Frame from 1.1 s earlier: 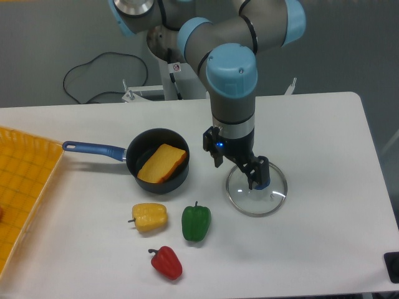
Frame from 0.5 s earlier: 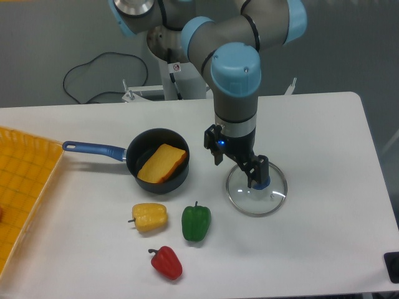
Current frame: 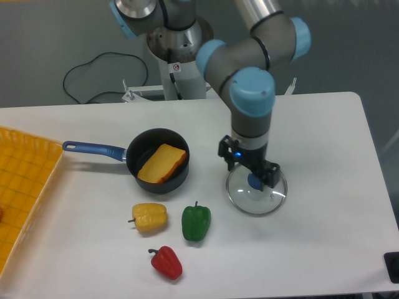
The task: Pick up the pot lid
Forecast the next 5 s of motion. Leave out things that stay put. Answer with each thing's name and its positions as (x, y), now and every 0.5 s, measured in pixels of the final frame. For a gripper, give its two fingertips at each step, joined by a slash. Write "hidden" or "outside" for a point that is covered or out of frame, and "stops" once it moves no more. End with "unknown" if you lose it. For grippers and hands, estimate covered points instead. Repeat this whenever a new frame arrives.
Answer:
gripper: (259, 187)/(229, 168) (288, 182)/(257, 167) (292, 176)/(258, 175) (289, 174)/(256, 178) (283, 177)/(252, 186) (276, 183)/(246, 191) (278, 178)/(248, 187) (274, 177)/(244, 187) (271, 176)/(243, 185) (268, 178)/(247, 185) (267, 182)/(252, 186)

